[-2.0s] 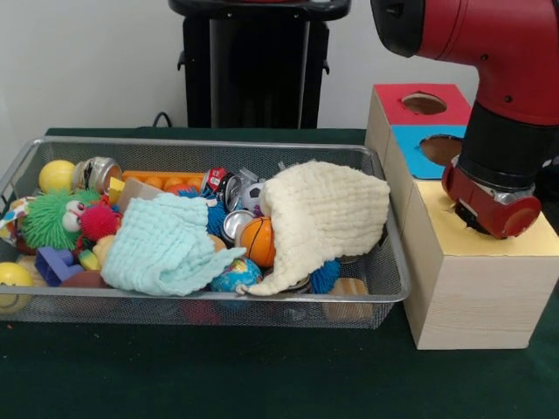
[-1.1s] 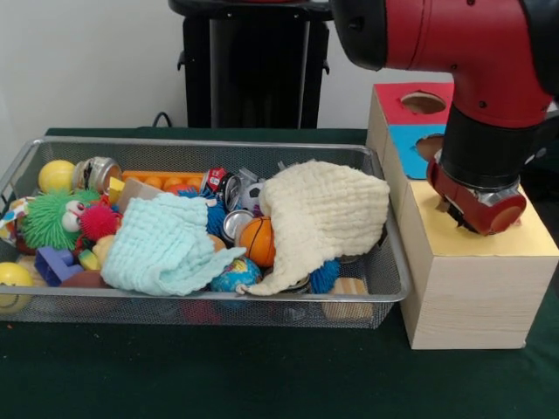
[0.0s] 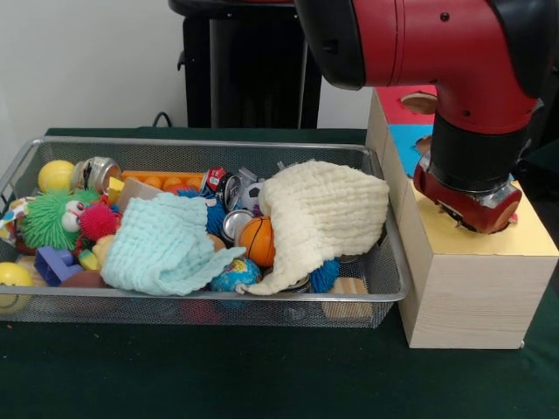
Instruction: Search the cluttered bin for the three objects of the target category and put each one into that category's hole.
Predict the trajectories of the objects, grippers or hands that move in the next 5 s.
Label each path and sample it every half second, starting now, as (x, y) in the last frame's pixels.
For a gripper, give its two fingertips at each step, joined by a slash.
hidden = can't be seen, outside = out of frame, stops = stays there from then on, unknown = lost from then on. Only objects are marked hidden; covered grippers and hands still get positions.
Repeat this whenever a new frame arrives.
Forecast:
crumpled colourful paper: hidden hidden (491, 217) (493, 216) (493, 215) (497, 213) (499, 211) (502, 209) stops
gripper: (447, 253)/(447, 253) (455, 252)/(455, 252) (482, 242)/(482, 242) (487, 237)/(487, 237) (484, 236)/(481, 234) (490, 236)/(463, 220) (492, 234)/(465, 217) (498, 228)/(470, 211) (499, 227)/(472, 211) (507, 213)/(507, 213) (507, 211)/(507, 211)

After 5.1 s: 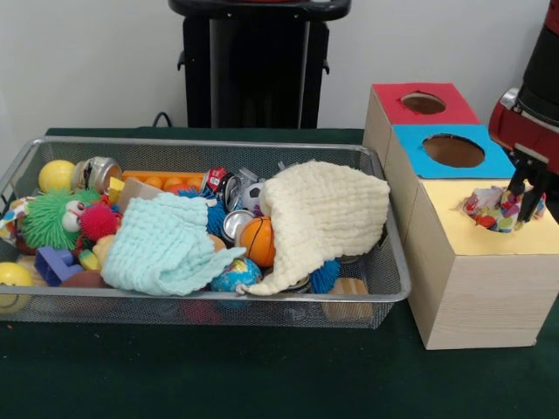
gripper: (507, 211)/(507, 211) (508, 207)/(508, 207) outside/(519, 179) outside/(538, 165) outside/(557, 159) outside outside (537, 156)/(537, 156) (517, 160)/(517, 160) (499, 159)/(499, 159) (498, 163)/(498, 163)

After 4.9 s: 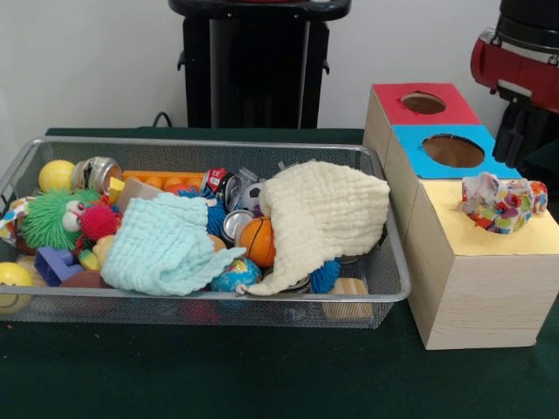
crumpled colourful paper: (503, 203) (503, 203) (503, 203) (502, 205) (497, 207) (497, 210) (507, 222) (508, 223) (504, 220) (497, 216) (497, 216)
gripper: (498, 159)/(498, 159) (504, 168)/(504, 168) (515, 179)/(515, 179) (511, 195)/(511, 195) (484, 200)/(484, 200) (482, 210)/(482, 210) (485, 243)/(485, 243) (485, 247)/(485, 247) (487, 212)/(487, 212) (498, 164)/(498, 164) (518, 154)/(518, 154)

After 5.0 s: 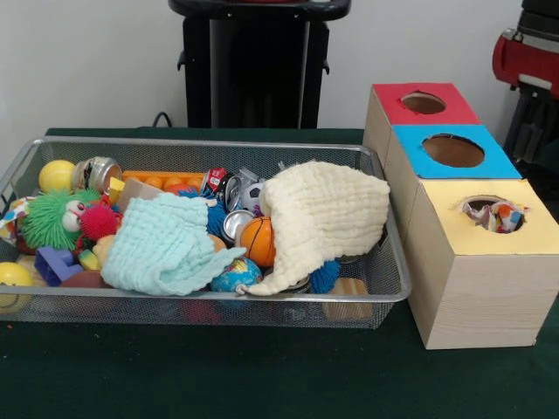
crumpled colourful paper: (497, 216) (497, 216) (497, 216) (497, 216) (498, 218) (499, 218) (493, 223) (491, 227) (486, 223) stops
gripper: (517, 154)/(517, 154) (516, 155)/(516, 155) (490, 168)/(490, 168) (462, 205)/(462, 205) (481, 206)/(481, 206) (495, 202)/(495, 202) (469, 231)/(469, 231) (456, 264)/(456, 264) (448, 258)/(448, 258) (447, 175)/(447, 175) (407, 126)/(407, 126)

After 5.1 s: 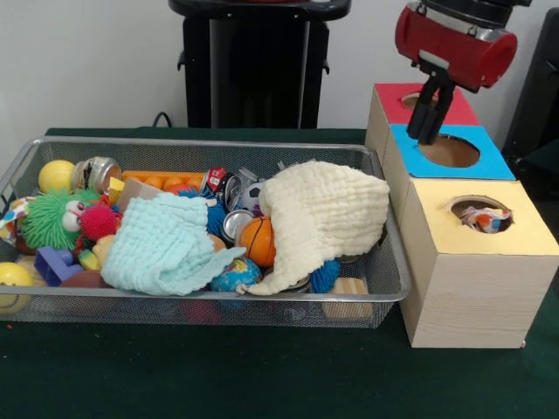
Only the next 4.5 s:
gripper: (414, 138)/(414, 138) (446, 194)/(446, 194) (447, 252)/(447, 252) (437, 258)/(437, 258) (421, 228)/(421, 228) (343, 196)/(343, 196) (253, 180)/(253, 180) (194, 214)/(194, 214) (173, 255)/(173, 255) (123, 230)/(123, 230)

